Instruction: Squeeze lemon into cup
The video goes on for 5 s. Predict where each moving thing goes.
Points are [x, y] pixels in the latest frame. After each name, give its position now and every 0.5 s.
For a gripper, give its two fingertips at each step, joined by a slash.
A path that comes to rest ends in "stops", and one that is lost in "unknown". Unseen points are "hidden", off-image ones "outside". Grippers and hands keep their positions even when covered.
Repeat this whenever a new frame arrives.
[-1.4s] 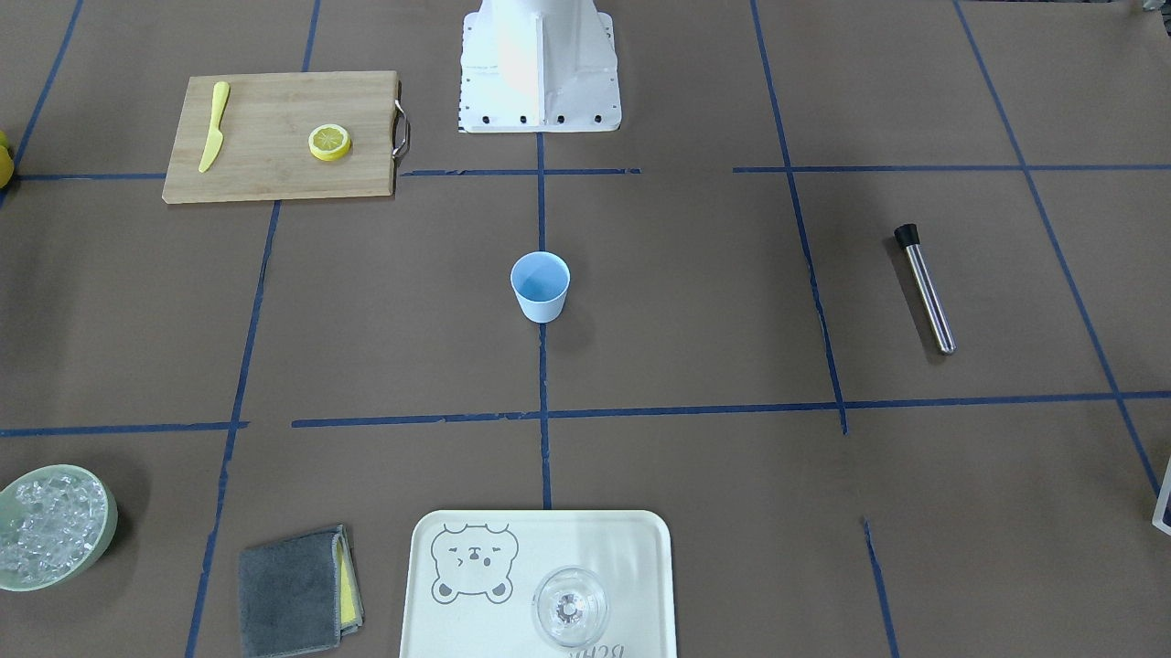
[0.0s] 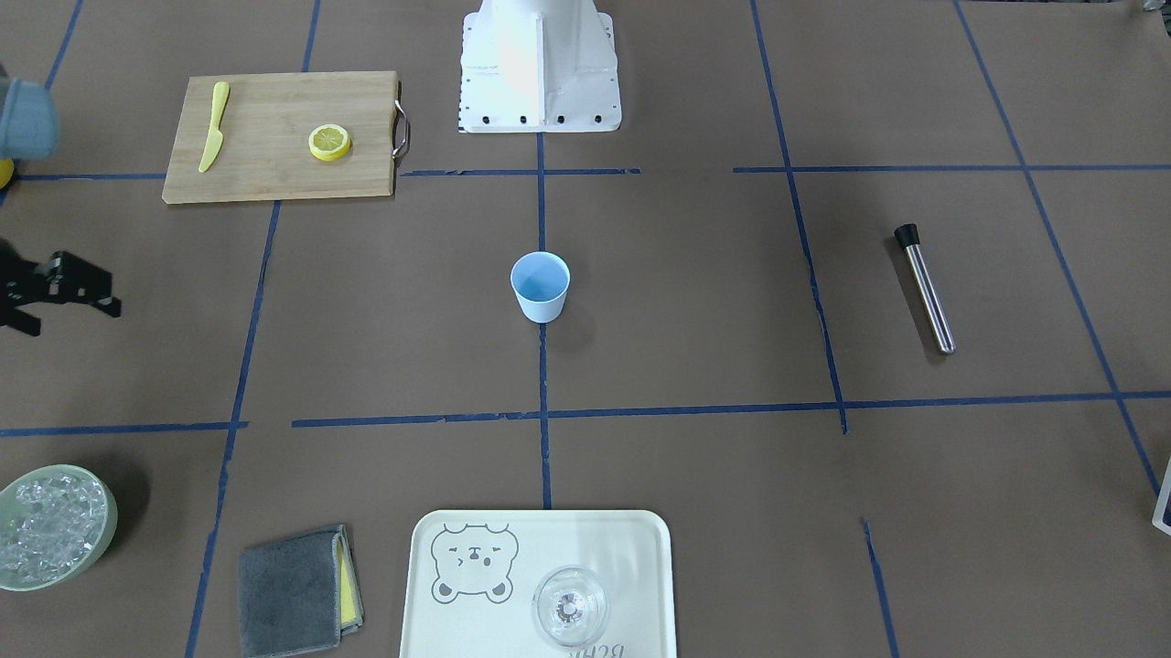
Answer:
robot's left gripper: outside outside/[1156, 276] outside/[1142, 254] outside/[1132, 241] outside/[1130, 238] stops
robot's right gripper: [120, 307]/[47, 325] [270, 195]/[203, 208] [339, 117]/[277, 131] [370, 119]/[311, 126] [366, 130]/[308, 135] [362, 134]/[304, 139] [358, 141]/[304, 143] [352, 145]/[309, 146] [348, 142]/[316, 143] [344, 142]/[319, 142] [353, 141]/[328, 142]

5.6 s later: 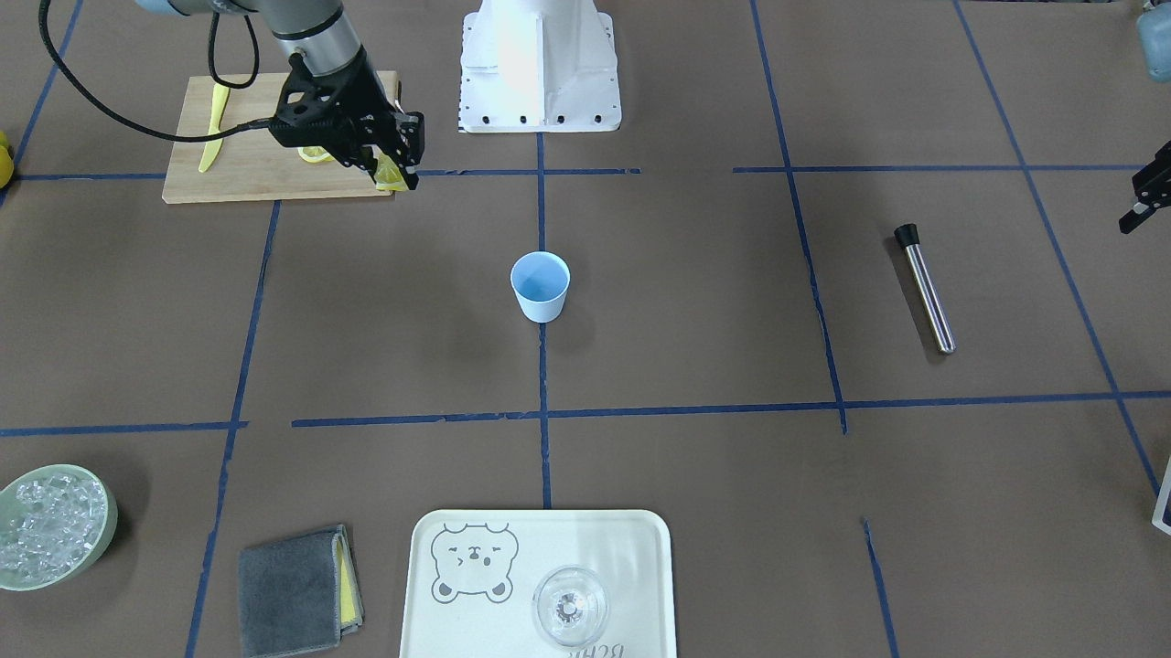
yellow lemon slice: [388, 172] [480, 224] [525, 251] [534, 258] [539, 270] [540, 286] stops
robot's left gripper: outside/[1127, 231] outside/[1127, 231] outside/[1127, 231] outside/[1128, 232] outside/[1127, 231] outside/[1127, 233] outside/[1113, 240] [1096, 297]/[1031, 279] [1005, 336]/[945, 330] [981, 342]/[922, 336] [959, 341]/[917, 337]
robot's right gripper: [413, 186]/[386, 187] [510, 246]/[481, 244] [554, 275]/[523, 270] [557, 274]/[524, 269] [559, 272]/[521, 266] [560, 273]/[515, 266] [561, 272]/[508, 263] [496, 266]/[432, 258] [415, 282]/[349, 276] stops

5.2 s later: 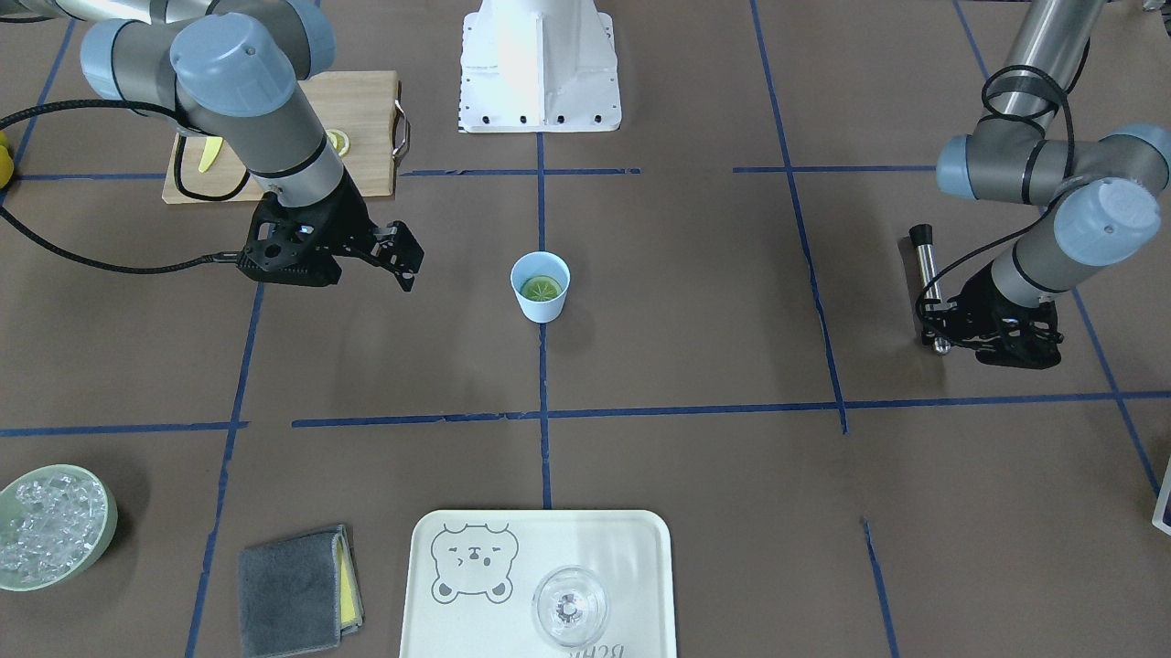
steel muddler with black tip: [931, 287] [852, 273] [755, 257] [612, 233] [544, 234] [534, 253] [531, 258] [529, 260] stops
robot's left gripper: [944, 341]/[926, 339] [902, 343]/[882, 338] [736, 307]/[716, 296] [593, 283]/[576, 265] [536, 247]/[516, 228] [526, 242]/[506, 225] [524, 254]/[504, 238] [520, 249]/[501, 233] [519, 261]/[501, 246] stops
robot's right gripper: [407, 285]/[341, 279] [408, 284]/[342, 278] [369, 298]/[303, 290] [298, 321]/[231, 310] [258, 333]/[192, 319] [244, 335]/[179, 319] stops

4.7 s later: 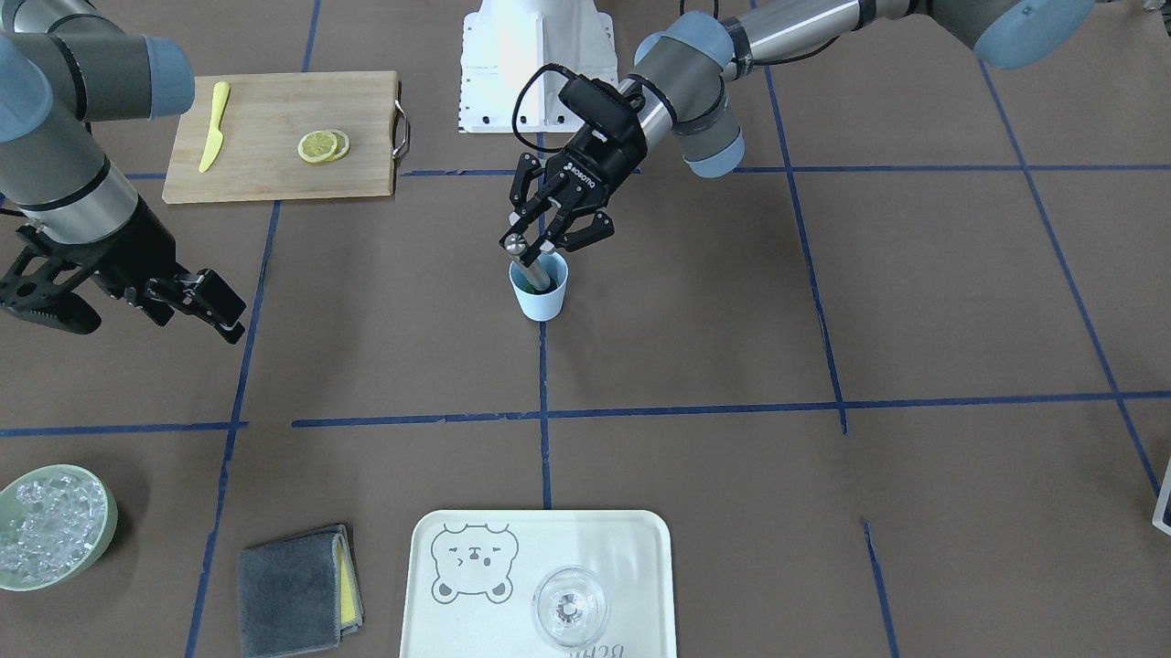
steel muddler with black tip: [529, 269] [539, 265] [549, 261] [580, 267] [750, 335] [878, 320] [938, 286] [968, 273] [967, 283] [965, 293] [956, 302]
robot's left gripper: [519, 264]/[502, 249] [516, 259]/[498, 244] [512, 226]/[492, 209] [580, 261]/[555, 244] [741, 371]/[715, 358] [901, 370]/[878, 356] [969, 316]/[951, 309] [1007, 328]/[988, 327] [983, 340]/[963, 338] [980, 349]/[960, 346] [975, 363]/[955, 362]

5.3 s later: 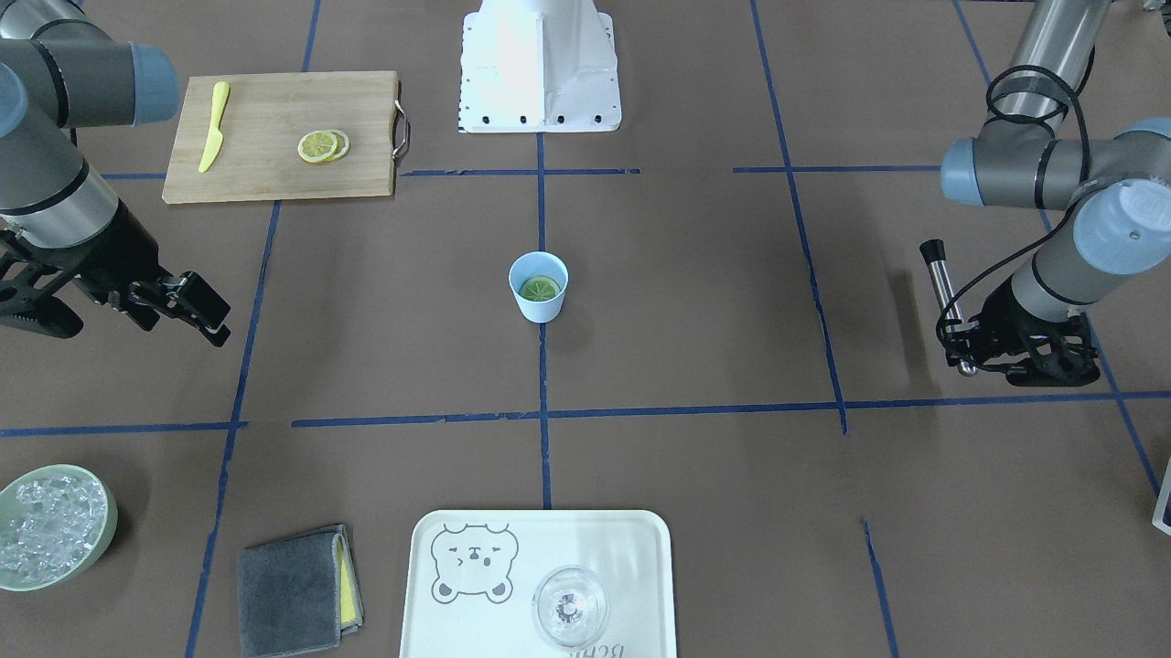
robot's left gripper: [970, 360]/[950, 360] [970, 359]/[951, 360] [971, 359]/[949, 360] [988, 354]/[928, 354] [1003, 321]/[934, 313] [1131, 304]/[1053, 284] outside outside outside outside/[1169, 266] outside/[1167, 269]
robot's right gripper: [222, 338]/[157, 324] [222, 338]/[157, 324] [220, 336]/[155, 321] [221, 332]/[156, 318] [143, 326]/[74, 317] outside outside outside outside outside outside

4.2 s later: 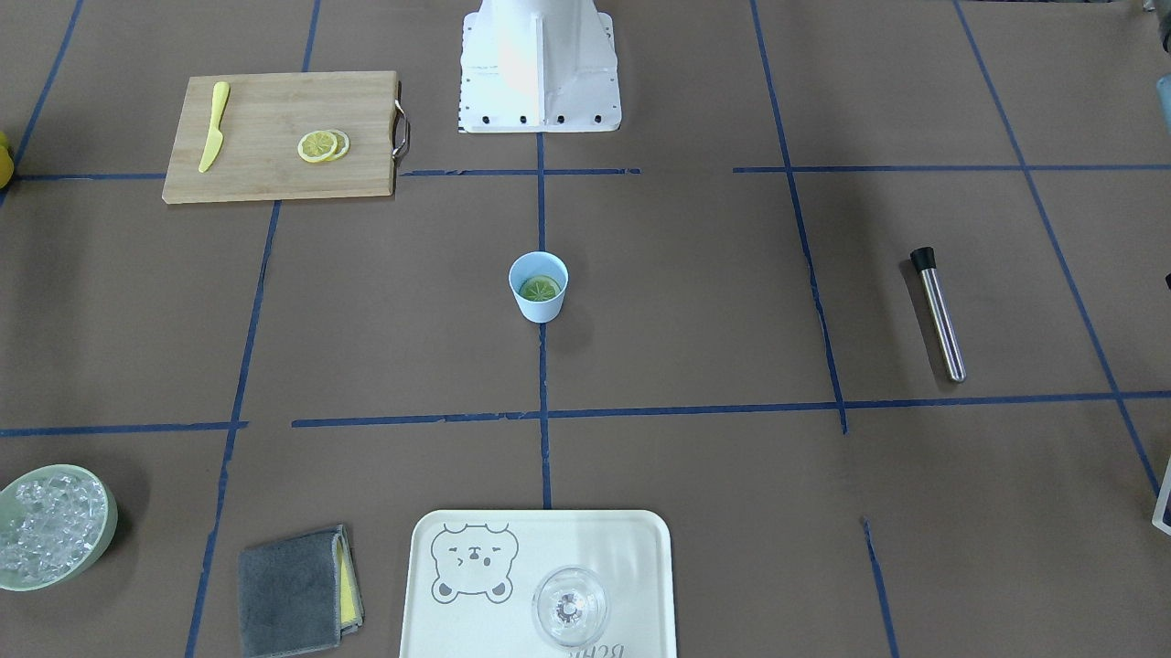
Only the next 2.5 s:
robot's left gripper: outside outside/[1169, 263] outside/[1163, 269] outside/[1163, 272] outside outside

